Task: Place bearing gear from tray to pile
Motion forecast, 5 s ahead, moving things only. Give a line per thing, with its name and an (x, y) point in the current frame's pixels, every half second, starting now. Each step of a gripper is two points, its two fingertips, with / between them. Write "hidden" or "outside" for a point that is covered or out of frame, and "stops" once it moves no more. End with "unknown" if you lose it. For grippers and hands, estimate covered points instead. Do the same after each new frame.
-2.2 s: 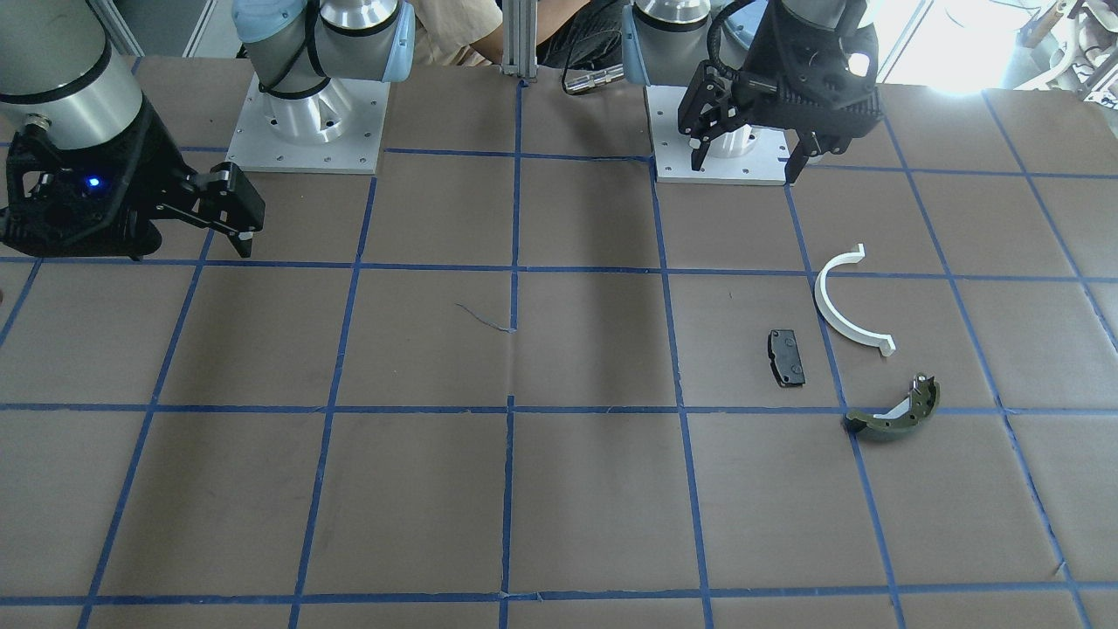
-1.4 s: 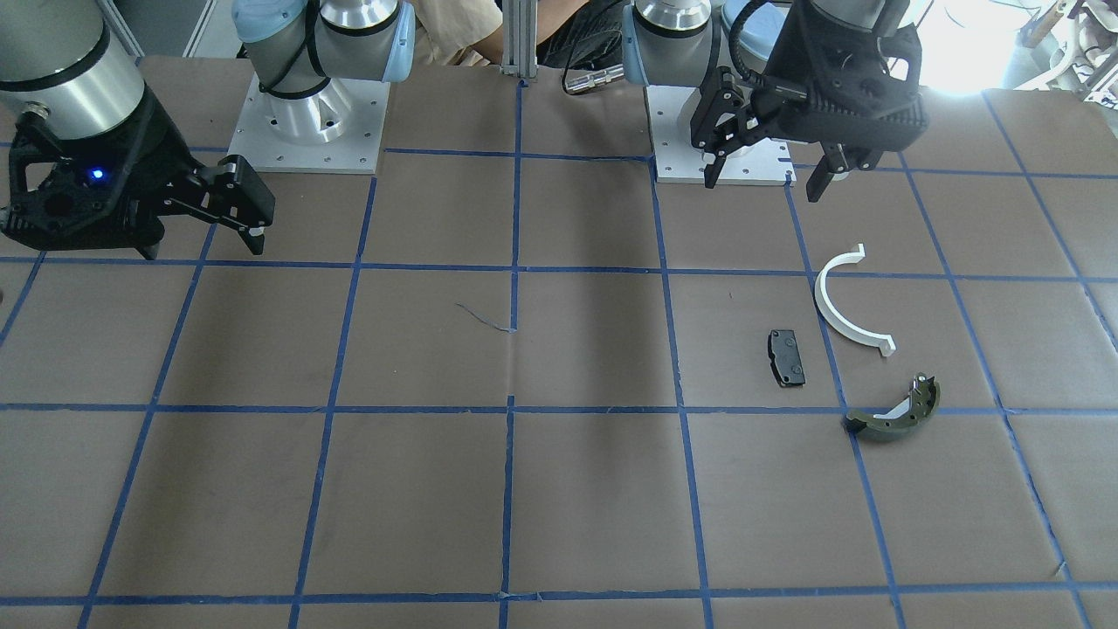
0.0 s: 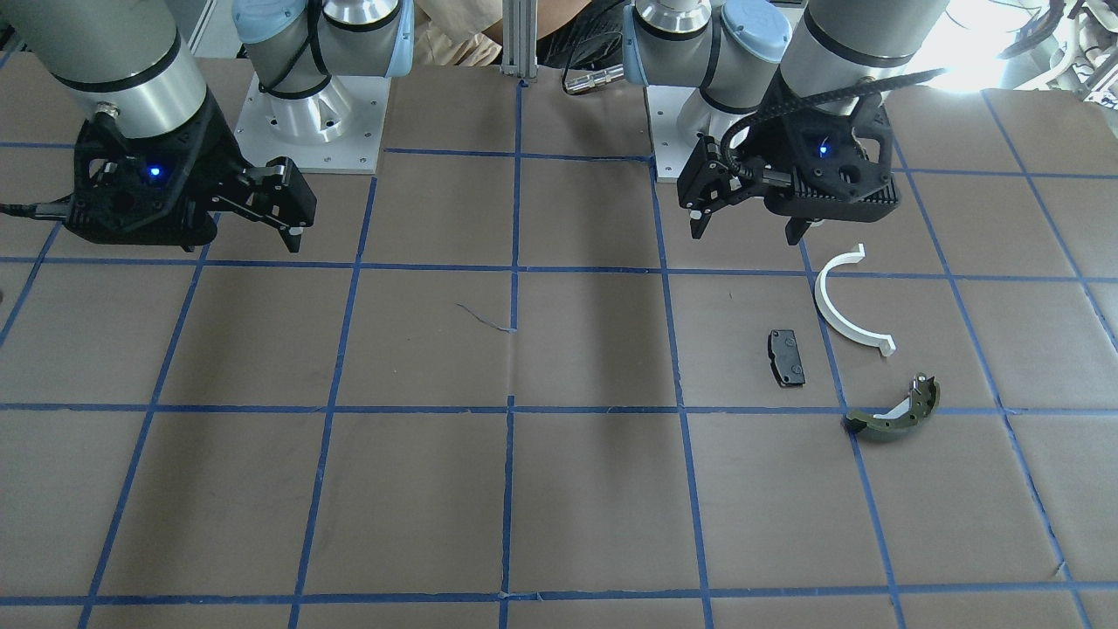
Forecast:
robot's right gripper: (288, 244)/(192, 243) (125, 253)/(17, 268) outside outside outside outside outside outside outside outside outside

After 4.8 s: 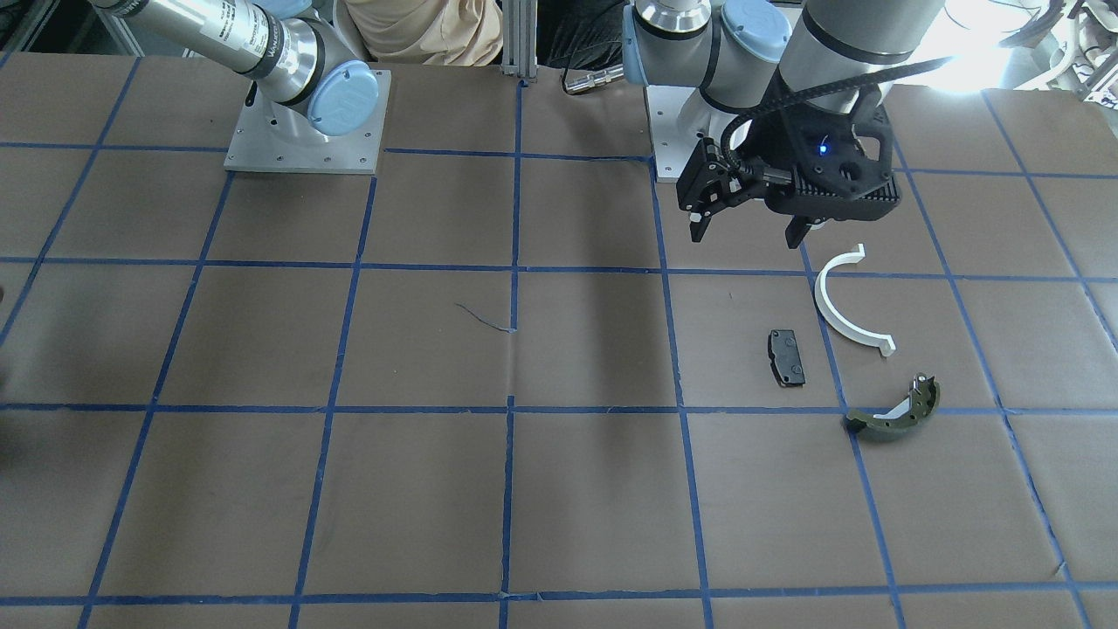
robot's left gripper: (784, 243)/(697, 238) (784, 244)/(697, 238) (784, 244)/(697, 238) (785, 244)/(698, 239) (786, 244)/(699, 239) (787, 245)/(700, 240) (787, 244)/(700, 239) (787, 244)/(700, 239) (786, 244)/(699, 239) (785, 246)/(698, 242) (755, 279)/(672, 273)
robot's right gripper: outside outside outside (1, 405)/outside (185, 414)/(163, 423) (405, 395)/(386, 399) (538, 374)/(521, 375) (588, 360)/(572, 359) (566, 378)/(525, 374) (419, 372)/(346, 375) (231, 366)/(154, 374)

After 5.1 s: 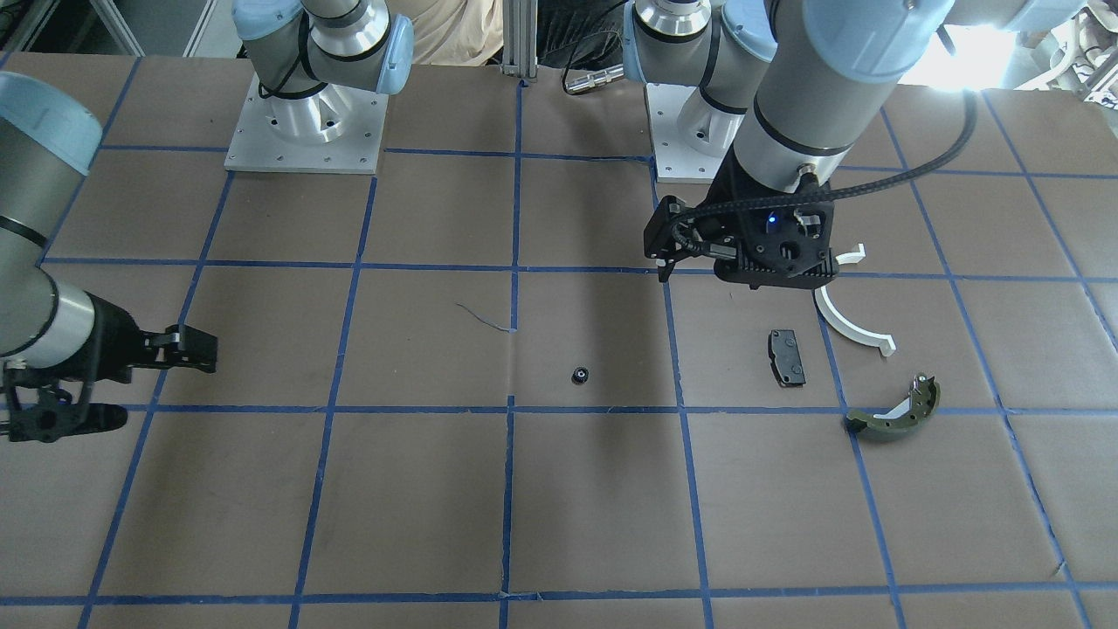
robot's left gripper: (747, 284)/(665, 278) (686, 332)/(614, 328) (645, 346)/(581, 343) (627, 357)/(567, 352) (610, 369)/(552, 363) (604, 376)/(549, 370) (598, 377)/(555, 373) (584, 378)/(569, 376) (618, 388)/(602, 387) (713, 383)/(697, 381) (819, 376)/(803, 372)
robot's right gripper: (210, 364)/(132, 373) (35, 357)/outside outside outside outside outside outside outside outside outside outside

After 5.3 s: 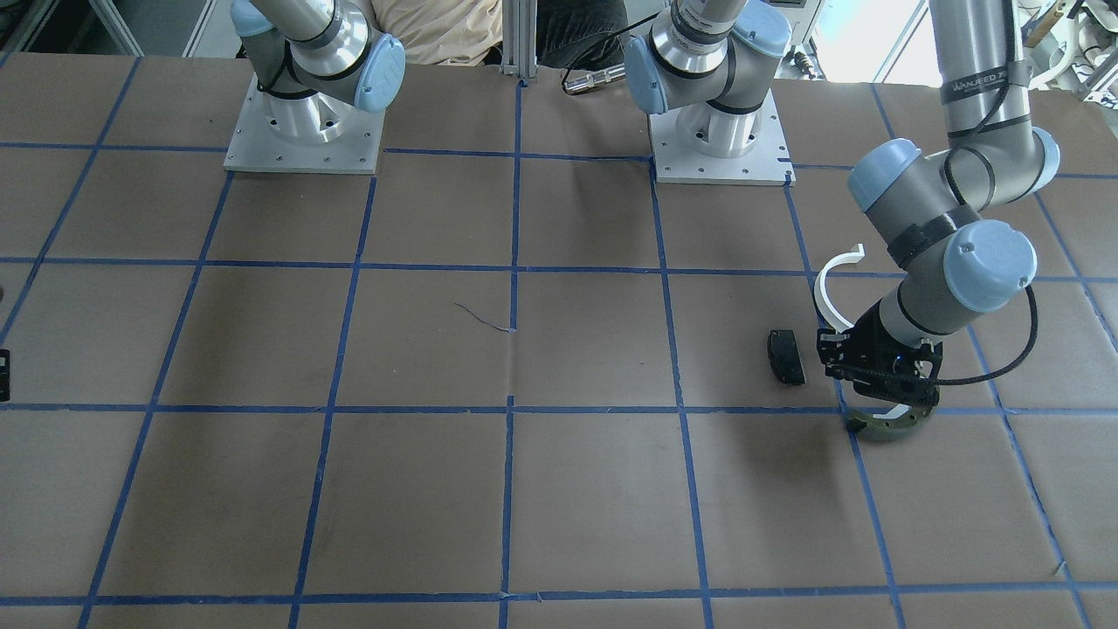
robot's left gripper: (844, 374)/(829, 370) (846, 377)/(831, 374) (869, 381)/(817, 371) (859, 385)/(794, 373) (820, 386)/(755, 378) (734, 377)/(669, 375) (619, 371)/(555, 369) (580, 370)/(519, 365) (575, 372)/(522, 368) (569, 372)/(527, 369) (564, 375)/(531, 373)
robot's right gripper: (6, 392)/outside (257, 404)/(236, 404) (461, 378)/(443, 376) (547, 372)/(531, 370) (560, 374)/(512, 367) (413, 365)/(338, 365) (284, 298)/(192, 295) (282, 252)/(190, 241) (287, 252)/(199, 238) (286, 229)/(196, 217) (284, 218)/(192, 208)

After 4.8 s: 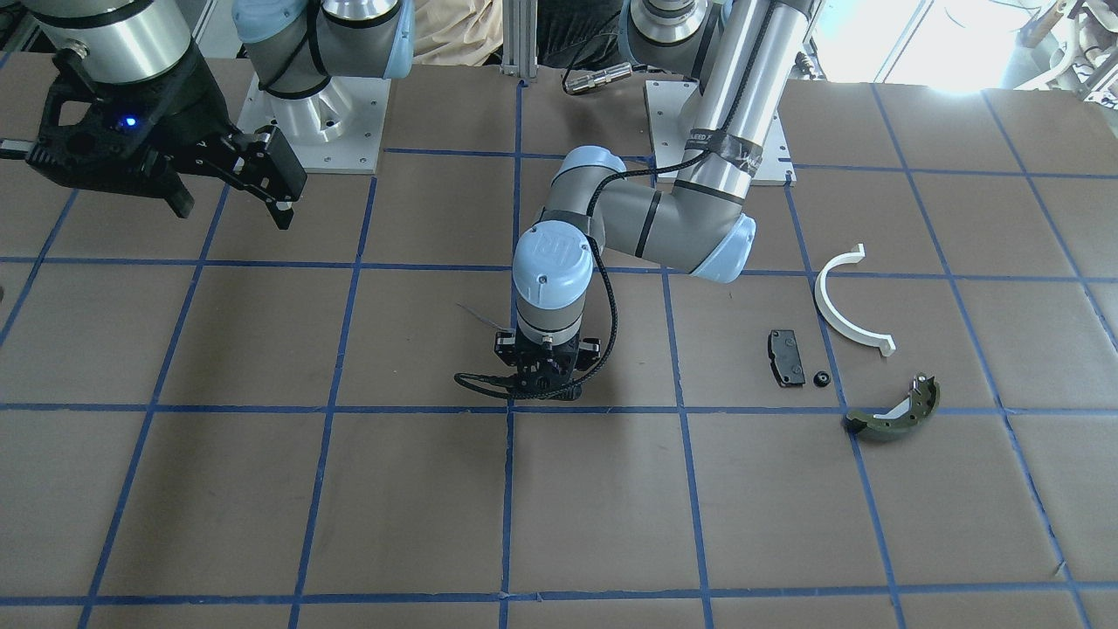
robot's left gripper: (564, 374)/(531, 371) (555, 376)/(540, 376) (580, 385)/(564, 384) (706, 386)/(690, 383) (807, 361)/(792, 357) (835, 352)/(820, 347) (844, 352)/(808, 342) (838, 330)/(775, 316) (789, 228)/(709, 223) (762, 207)/(679, 201) (764, 213)/(680, 207)

